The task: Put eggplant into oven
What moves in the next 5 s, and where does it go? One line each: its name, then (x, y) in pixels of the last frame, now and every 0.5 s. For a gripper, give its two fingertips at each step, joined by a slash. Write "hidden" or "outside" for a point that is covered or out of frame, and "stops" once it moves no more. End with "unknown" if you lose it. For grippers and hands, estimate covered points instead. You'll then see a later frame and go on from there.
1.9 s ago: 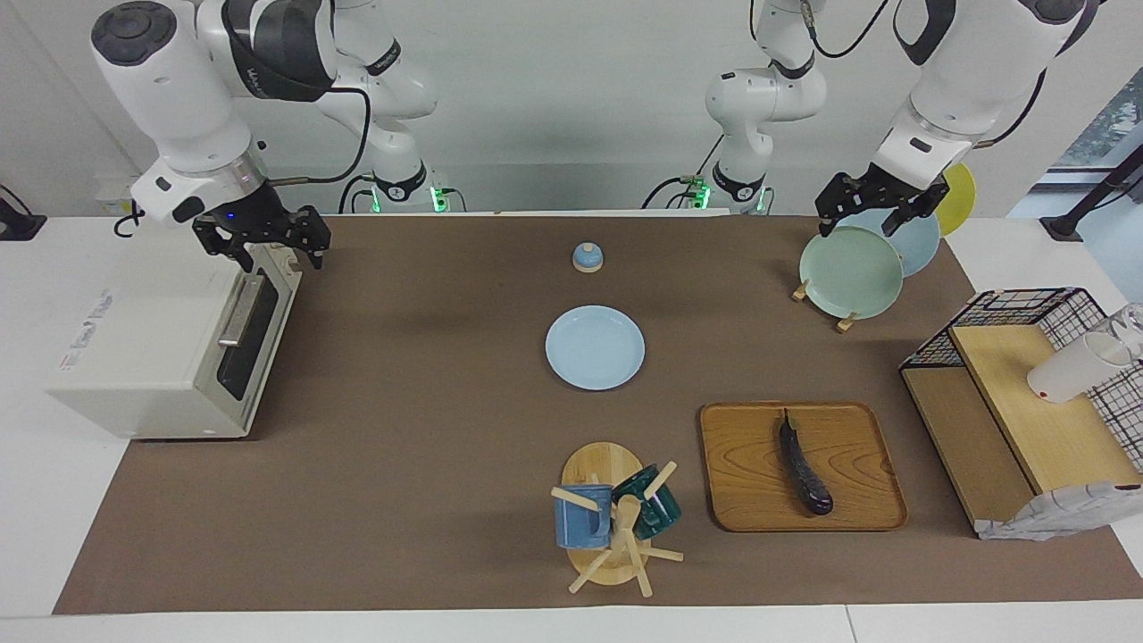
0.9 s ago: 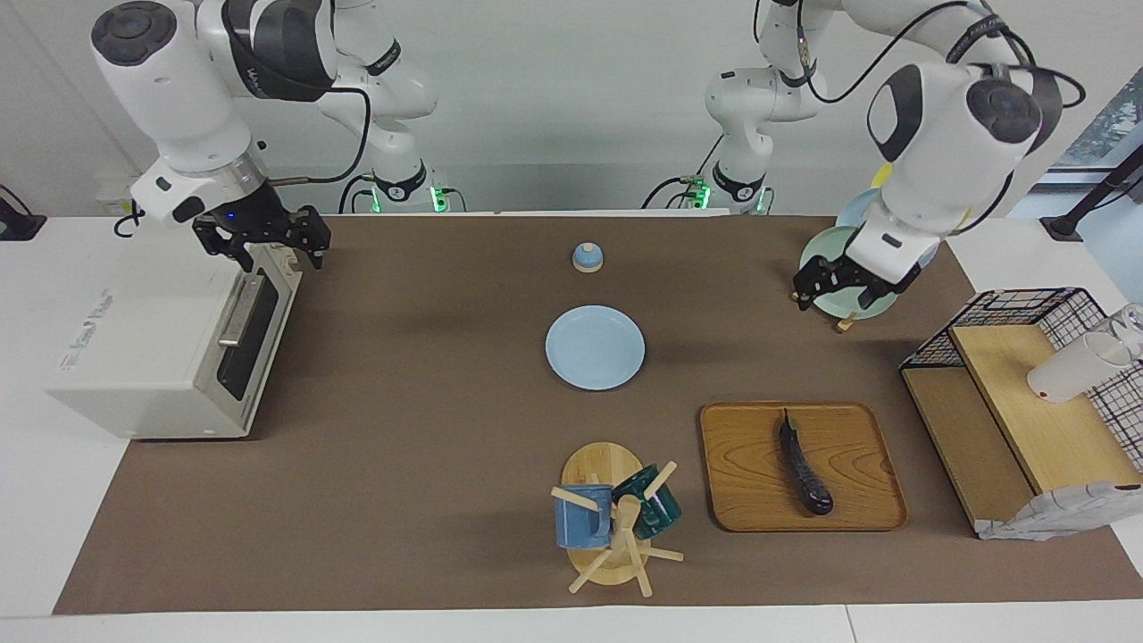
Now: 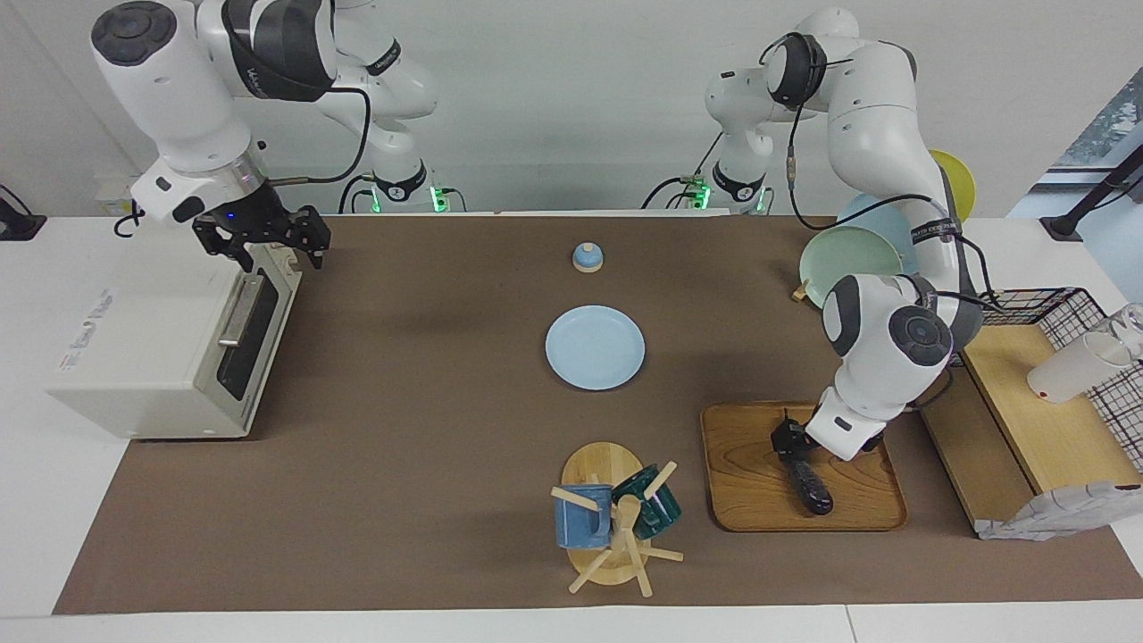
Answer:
dark purple eggplant: (804, 468) (804, 468) (807, 470) (809, 461) (776, 400) (669, 355) (640, 343) (611, 331) (594, 328) stops
robot's left gripper: (786, 457)/(838, 457) (777, 459)/(825, 459) (792, 462)/(808, 462) (796, 453)/(811, 453) (760, 389)/(775, 390) (653, 345)/(668, 346) (589, 317)/(602, 318) (586, 317)/(599, 318) (584, 326)/(599, 327) (582, 324)/(628, 326) (676, 315)/(729, 316)
robot's right gripper: (251, 267)/(316, 265) (251, 267)/(316, 265) (251, 267)/(316, 265) (251, 267)/(316, 265) (262, 261)/(327, 257) (246, 253)/(311, 250) (240, 251)/(304, 249) (232, 242)/(299, 240) stops

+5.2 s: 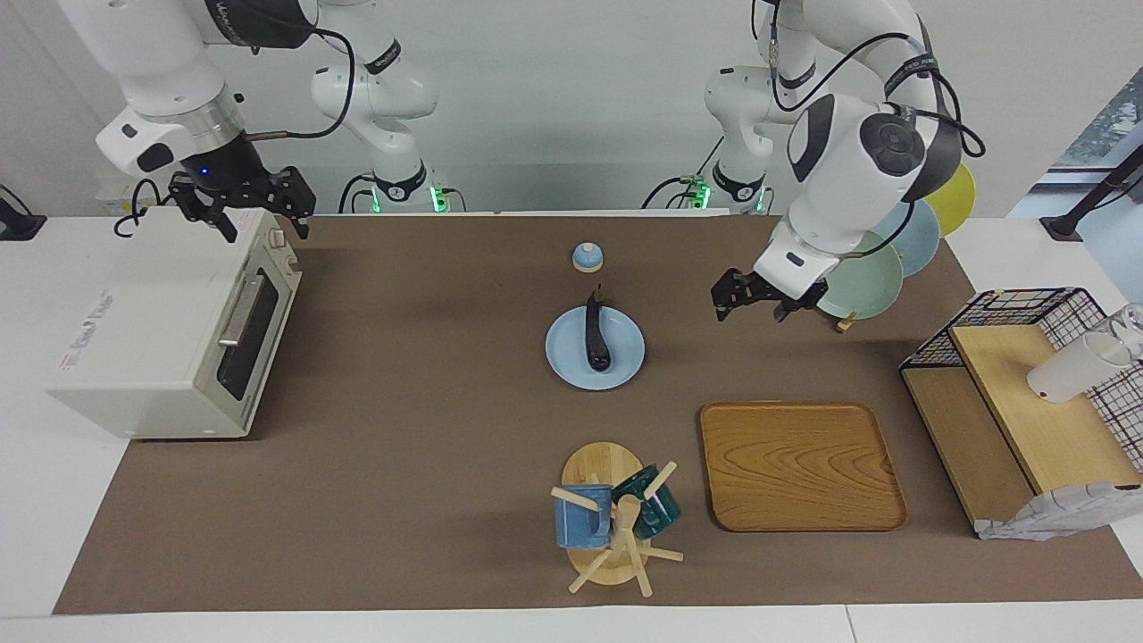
oven door with glass window: (250, 338) (250, 338) (250, 338) (250, 338) (250, 338) (250, 338) (254, 338) (269, 342) (297, 354) (310, 361) (311, 361)
robot's left gripper: (724, 318)/(777, 318) (803, 296)/(859, 295) (820, 251)/(878, 248) (827, 231)/(884, 227) (829, 224)/(888, 221) (832, 223)/(890, 221) (836, 220)/(895, 217) (849, 218)/(907, 216) stops
robot's right gripper: (235, 237)/(301, 235) (235, 237)/(302, 235) (239, 239)/(303, 237) (245, 261)/(258, 261) (243, 291)/(243, 291) (242, 293)/(242, 293) (248, 298)/(249, 298) (296, 313)/(296, 313) (344, 359)/(345, 359) (361, 375)/(361, 376) (428, 360)/(429, 361)

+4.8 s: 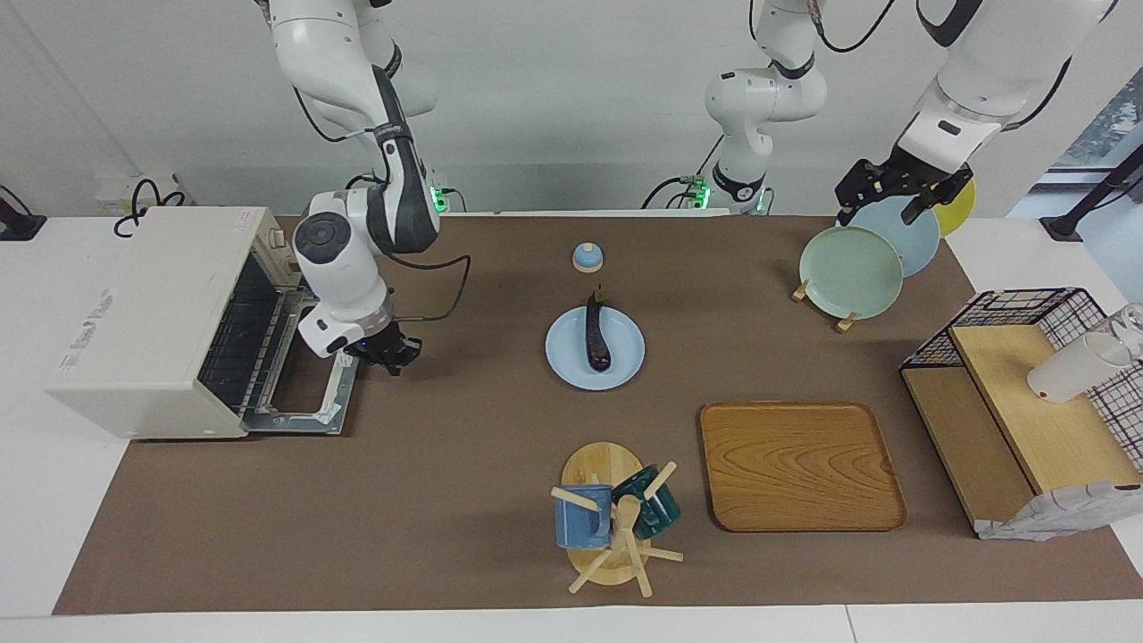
dark purple eggplant: (595, 334) (595, 334) (595, 334) (595, 334) (595, 334) (595, 334) (591, 329) (563, 324) (442, 337) (329, 328) (251, 329)
light blue plate: (595, 347) (595, 347) (595, 347) (595, 347) (595, 347) (595, 347) (590, 341) (565, 337) (449, 346) (343, 326) (270, 328)
robot's right gripper: (395, 372)/(396, 372) (545, 319)/(556, 319) (630, 340)/(643, 338) (632, 338)/(658, 334) (626, 341)/(647, 338) (626, 340)/(642, 337) (632, 337)/(636, 337) (612, 328)/(612, 327) (502, 339)/(503, 339) (398, 322)/(399, 322) (317, 323)/(318, 323)

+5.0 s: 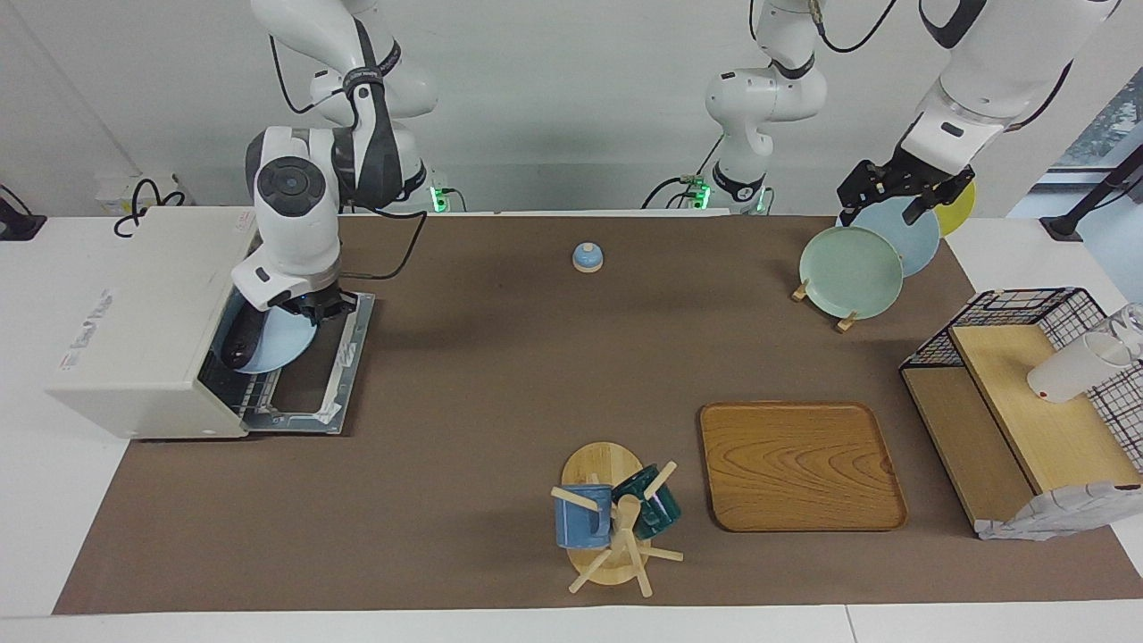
light blue plate: (266, 329) (245, 332) (250, 336) (255, 336) (255, 336) (255, 336) (255, 336) (250, 335) (233, 333) (217, 335) (212, 336)
oven door with glass window: (311, 361) (311, 361) (311, 361) (311, 361) (311, 361) (311, 361) (311, 361) (306, 358) (285, 349) (257, 340) (250, 338)
robot's right gripper: (316, 323)/(318, 323) (292, 325)/(293, 325) (292, 330)/(303, 330) (320, 329)/(336, 329) (375, 348)/(376, 348) (367, 359)/(368, 359) (369, 359)/(369, 359) (360, 355)/(361, 355) (302, 324)/(303, 324) (238, 303)/(238, 303) (232, 266)/(251, 265)

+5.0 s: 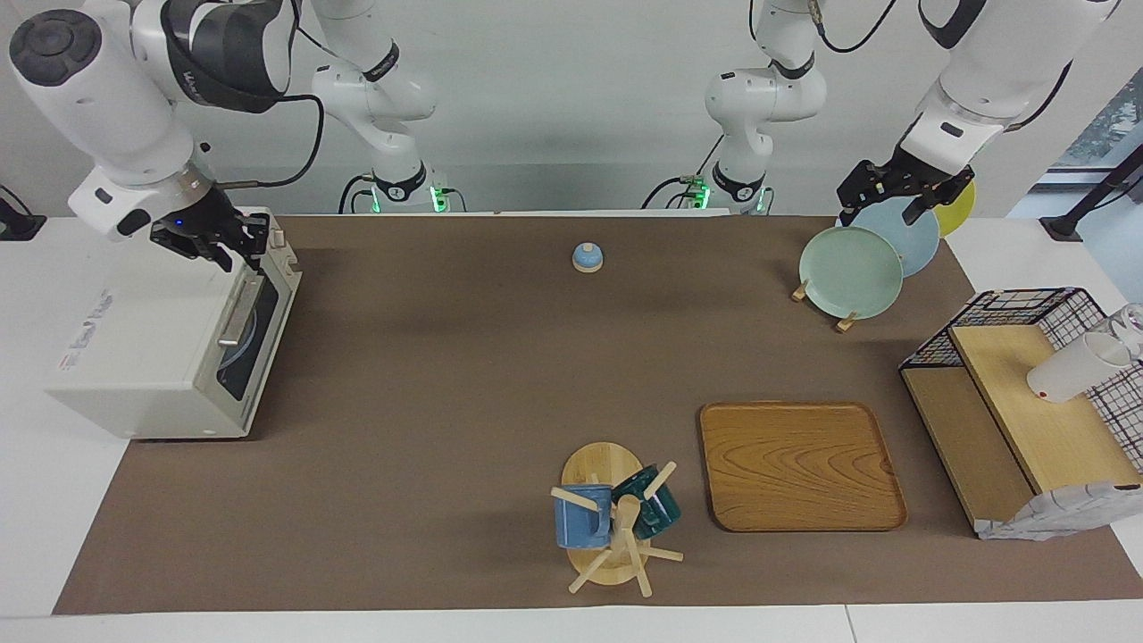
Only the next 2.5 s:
robot's right gripper: (230, 266)/(253, 265) (222, 248)/(288, 244) stops

